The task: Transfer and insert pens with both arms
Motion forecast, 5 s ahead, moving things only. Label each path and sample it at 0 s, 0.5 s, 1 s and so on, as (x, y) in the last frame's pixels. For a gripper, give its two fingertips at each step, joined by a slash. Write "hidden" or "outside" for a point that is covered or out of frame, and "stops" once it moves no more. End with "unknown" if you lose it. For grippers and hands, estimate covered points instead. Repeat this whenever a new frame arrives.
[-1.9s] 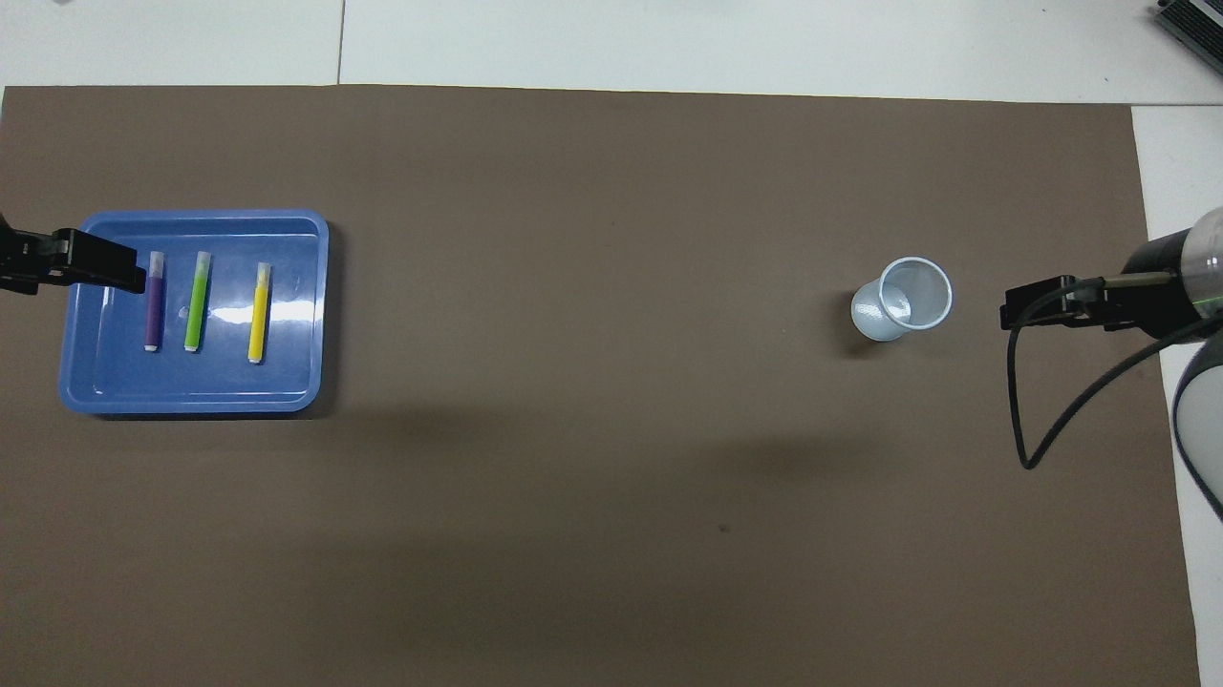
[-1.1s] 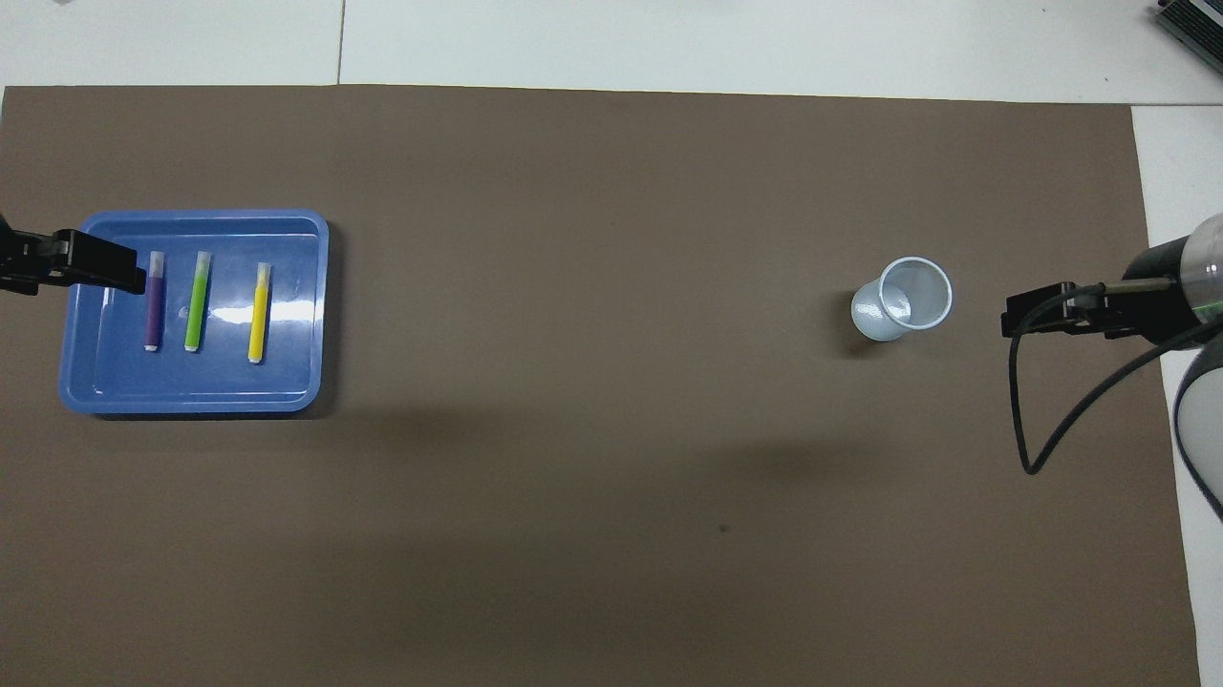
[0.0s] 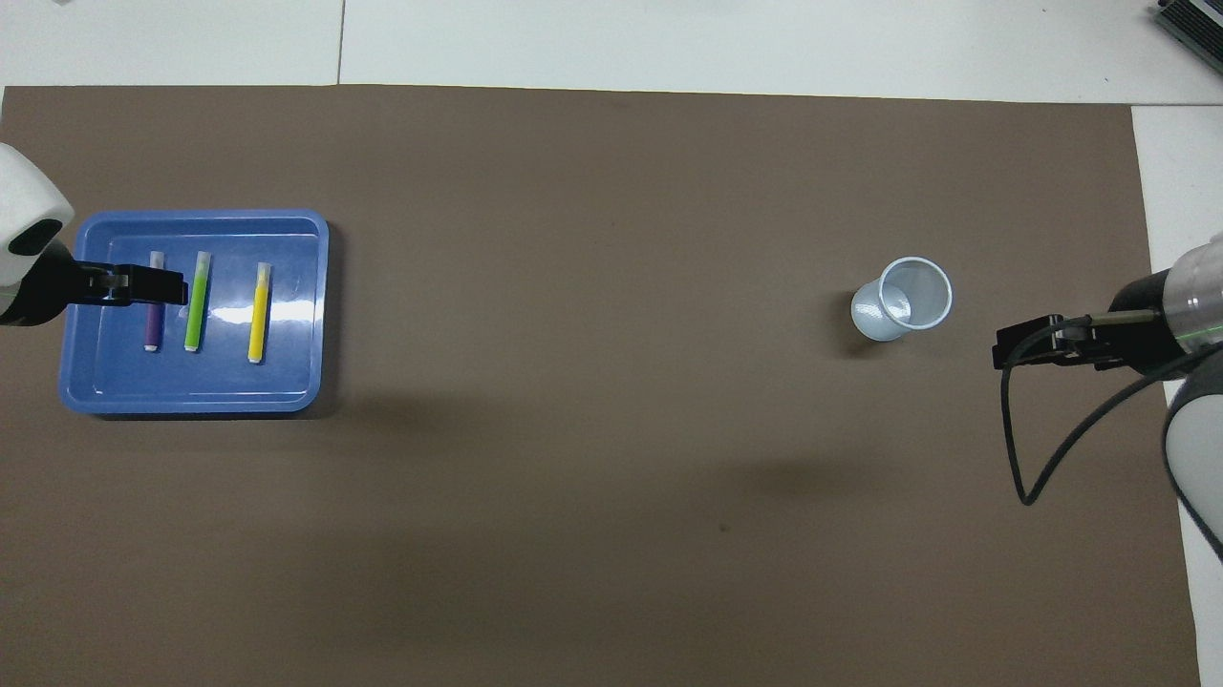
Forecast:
yellow pen: (260, 313) (260, 313) (260, 313) (260, 313) (260, 313) (260, 313) (260, 313) (260, 313) (256, 315) (248, 317) (346, 332)
robot's left gripper: (177, 291)/(86, 291) (182, 292)/(91, 291) (205, 282)/(120, 281) (225, 268)/(149, 269) (235, 266)/(165, 268) (255, 266)/(193, 268) (279, 264)/(224, 265) (274, 271)/(246, 272) (266, 277)/(255, 277) (256, 271)/(245, 272) (335, 283)/(323, 287)
robot's right gripper: (1095, 358)/(1000, 357) (1091, 369)/(997, 369) (1091, 374)/(997, 373) (1091, 375)/(997, 374) (1090, 377)/(996, 376) (1088, 380)/(995, 380) (1086, 385)/(993, 385) (1086, 388)/(993, 388) (1085, 389)/(993, 388) (1076, 389)/(984, 390) (1031, 376)/(945, 377)

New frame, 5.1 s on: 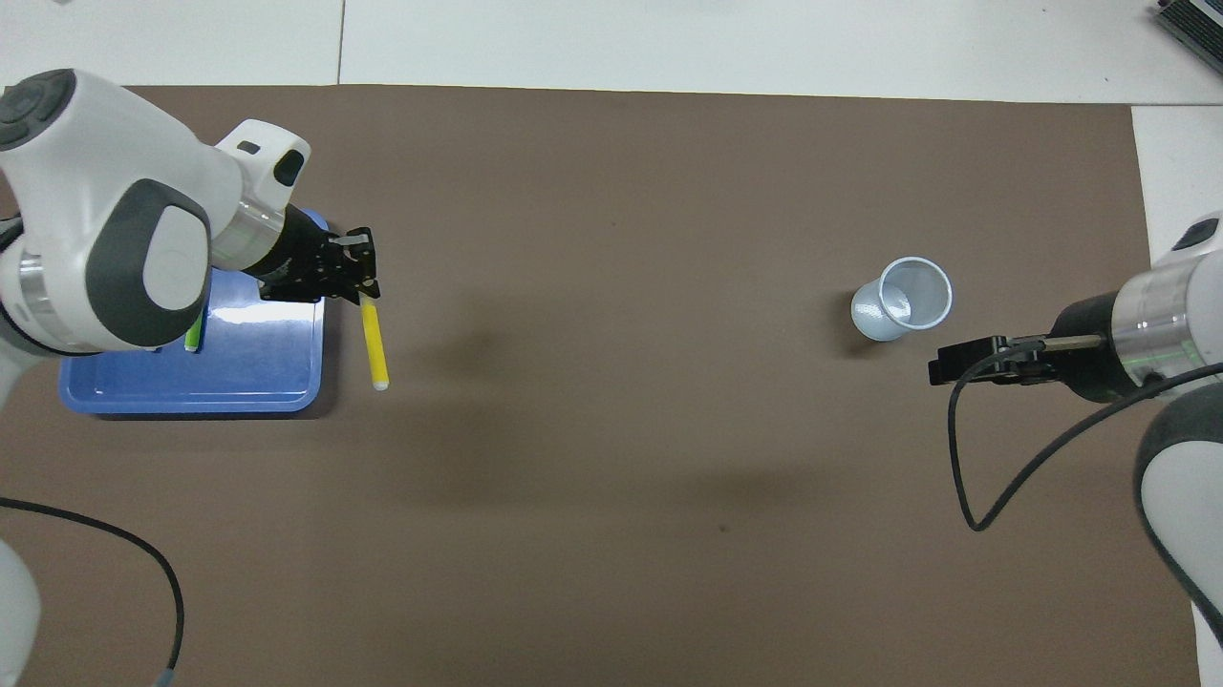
yellow pen: (373, 336) (475, 355) (559, 323) (590, 306) (628, 309) (641, 311) (644, 311) (644, 311) (644, 311) (646, 313) (673, 318)
robot's left gripper: (368, 288)/(356, 293) (489, 312)/(479, 322) (534, 299)/(527, 311) (558, 291)/(555, 305) (606, 305)/(605, 319) (606, 306)/(606, 320) (609, 306)/(608, 320) (609, 306)/(608, 320) (609, 306)/(608, 320) (608, 307)/(608, 321) (605, 281)/(602, 339)
robot's right gripper: (1019, 373)/(935, 373) (930, 359)/(855, 350) (837, 301)/(776, 310) (753, 284)/(706, 296) (723, 289)/(675, 304) (724, 285)/(679, 306) (711, 279)/(680, 310) (695, 291)/(669, 321) (694, 297)/(674, 321) (689, 302)/(677, 318) (688, 305)/(677, 318)

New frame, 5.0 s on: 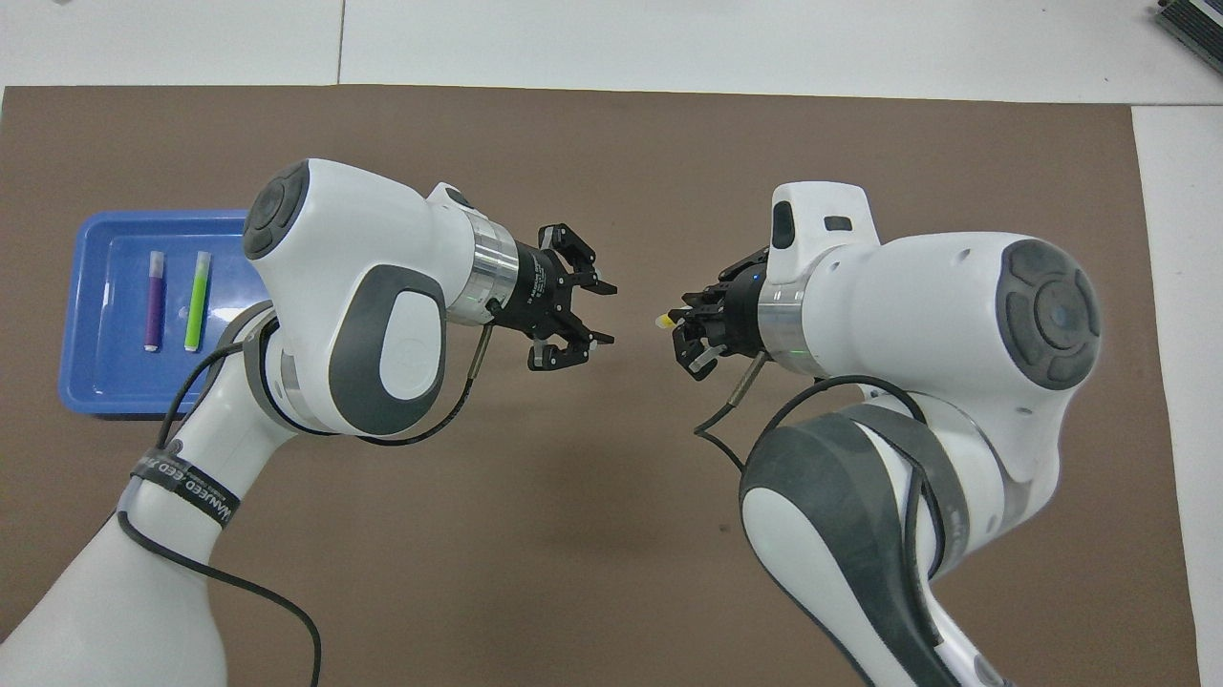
yellow pen: (675, 319) (690, 322) (834, 302) (924, 289) (961, 278) (934, 273) (923, 290) (906, 313) (909, 305) (913, 296) hidden
green pen: (197, 302) hidden hidden (197, 302) (197, 302) (197, 302) (197, 302) (197, 302) (192, 307) (187, 313) (273, 320)
robot's left gripper: (604, 277)/(600, 341) (519, 268)/(496, 337) (394, 274)/(340, 316) (256, 258)/(191, 259) (217, 235)/(158, 228) (204, 247)/(147, 237) (210, 266)/(157, 255) (210, 278)/(182, 272) (202, 287)/(190, 285) (199, 285)/(187, 284) (283, 302)/(273, 306)
robot's right gripper: (688, 305)/(677, 318) (698, 307)/(688, 320) (844, 287)/(833, 298) (965, 269)/(953, 281) (977, 261)/(965, 273) (947, 258)/(936, 269) (936, 275)/(924, 288) (964, 260)/(911, 312) (939, 293)/(866, 331) (912, 318)/(833, 343) (831, 341)/(748, 334)

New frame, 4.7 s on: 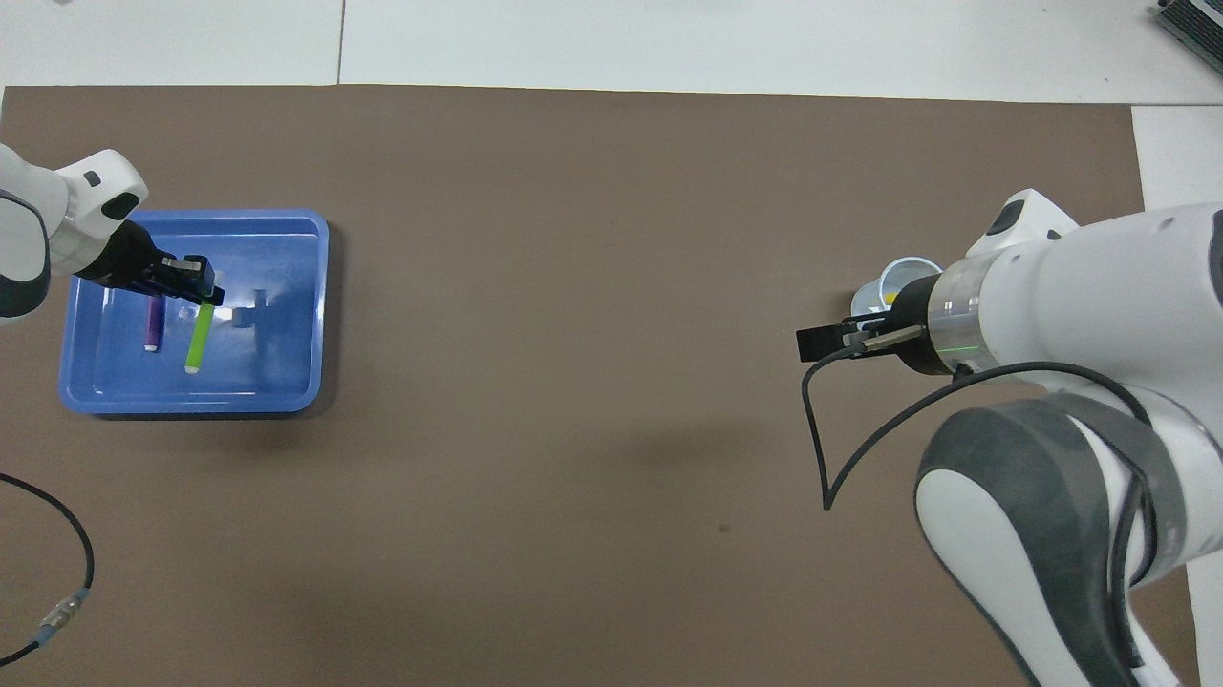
green pen: (203, 322) (309, 319) (416, 315) (496, 318) (556, 321) (594, 325) (597, 322) (602, 322) (604, 324) (610, 328) (682, 335)
robot's left gripper: (217, 296)/(206, 297) (322, 300)/(311, 305) (421, 298)/(413, 310) (496, 307)/(490, 321) (550, 310)/(545, 324) (585, 312)/(580, 326) (584, 311)/(580, 325) (585, 312)/(581, 326) (585, 315)/(581, 329) (582, 286)/(565, 342) (493, 282)/(451, 348)
robot's right gripper: (886, 329)/(804, 344) (807, 344)/(724, 332) (755, 359)/(677, 328) (715, 340)/(650, 296) (664, 343)/(608, 304) (644, 341)/(605, 313) (649, 339)/(618, 316) (651, 329)/(633, 315) (645, 327)/(633, 318) (645, 328)/(632, 319) (723, 332)/(709, 326)

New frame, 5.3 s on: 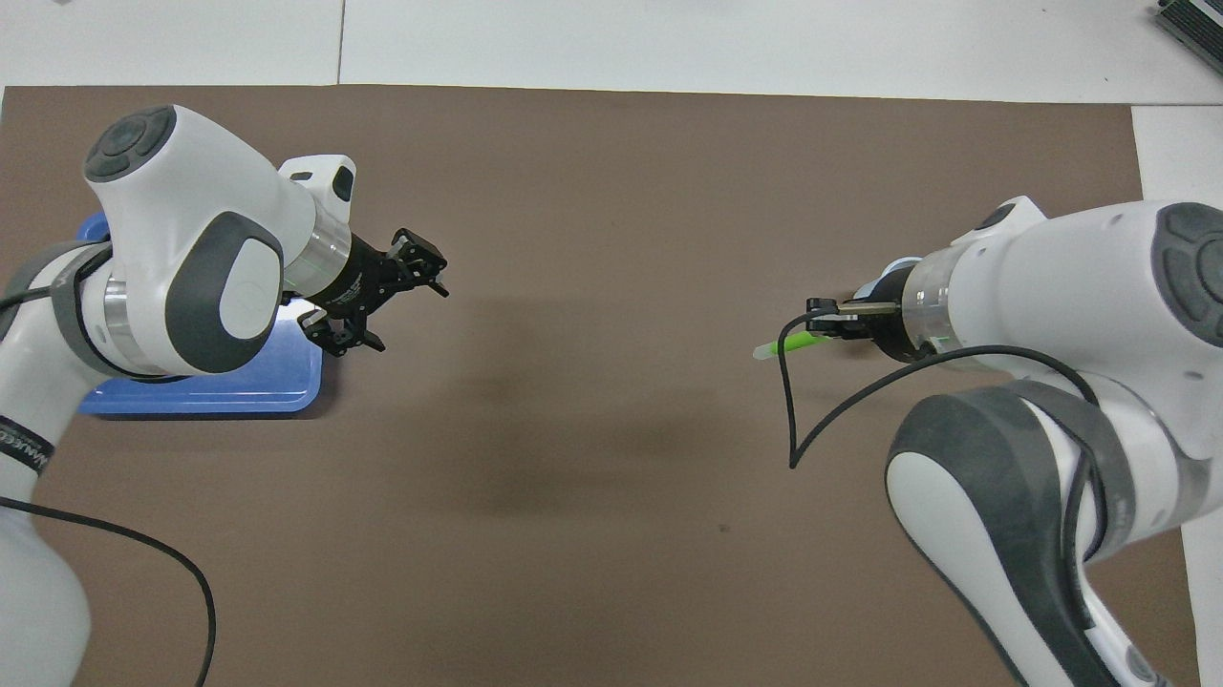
green pen: (799, 342) (915, 334) (959, 322) (956, 287) (941, 292) (930, 295) (919, 309) hidden hidden hidden hidden
robot's left gripper: (442, 289)/(386, 340) (310, 282)/(241, 293) (231, 275)/(158, 276) (178, 268)/(105, 262) (176, 263)/(105, 255) (183, 268)/(118, 260) (179, 275)/(114, 269) (185, 282)/(122, 277) (181, 282)/(128, 278) (175, 282)/(132, 279) (170, 284)/(141, 283)
robot's right gripper: (831, 327)/(815, 326) (959, 318)/(942, 323) (1001, 289)/(984, 296) (996, 265)/(980, 271) (978, 269)/(962, 275) (968, 273)/(947, 281) (960, 271)/(881, 290) (871, 314)/(786, 315) (821, 333)/(736, 320) (801, 352)/(718, 328) (801, 353)/(718, 328)

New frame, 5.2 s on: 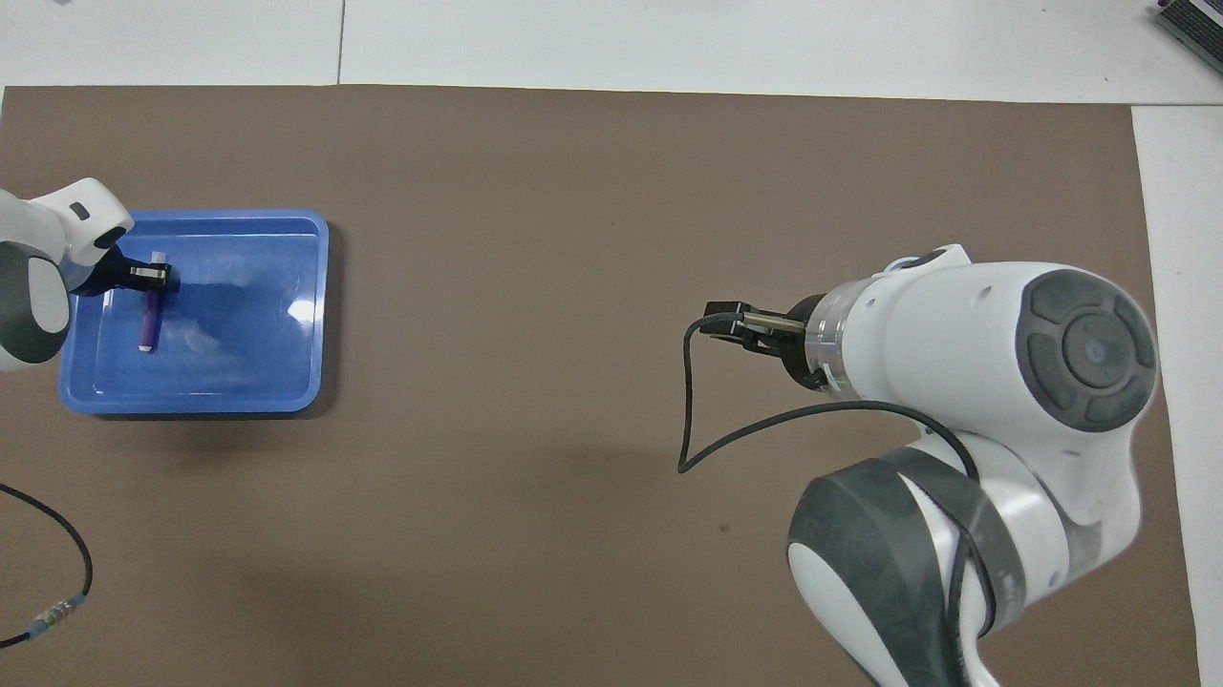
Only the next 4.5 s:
purple pen: (151, 302) (156, 312) (159, 317) (175, 322) (250, 330) (325, 323) (398, 311) (483, 308) (547, 309) (543, 309)
robot's left gripper: (163, 284)/(147, 283) (170, 297)/(155, 297) (164, 292)/(152, 292) (178, 300)/(167, 302) (249, 310)/(239, 316) (324, 300)/(315, 310) (396, 296)/(388, 309) (480, 297)/(474, 311) (537, 299)/(532, 313) (533, 298)/(528, 313)
robot's right gripper: (801, 353)/(718, 328) (801, 353)/(718, 328) (797, 354)/(716, 329) (783, 357)/(707, 326) (797, 331)/(726, 293) (766, 316)/(710, 277) (707, 330)/(659, 286) (650, 338)/(608, 303) (634, 336)/(599, 306) (632, 335)/(600, 307)

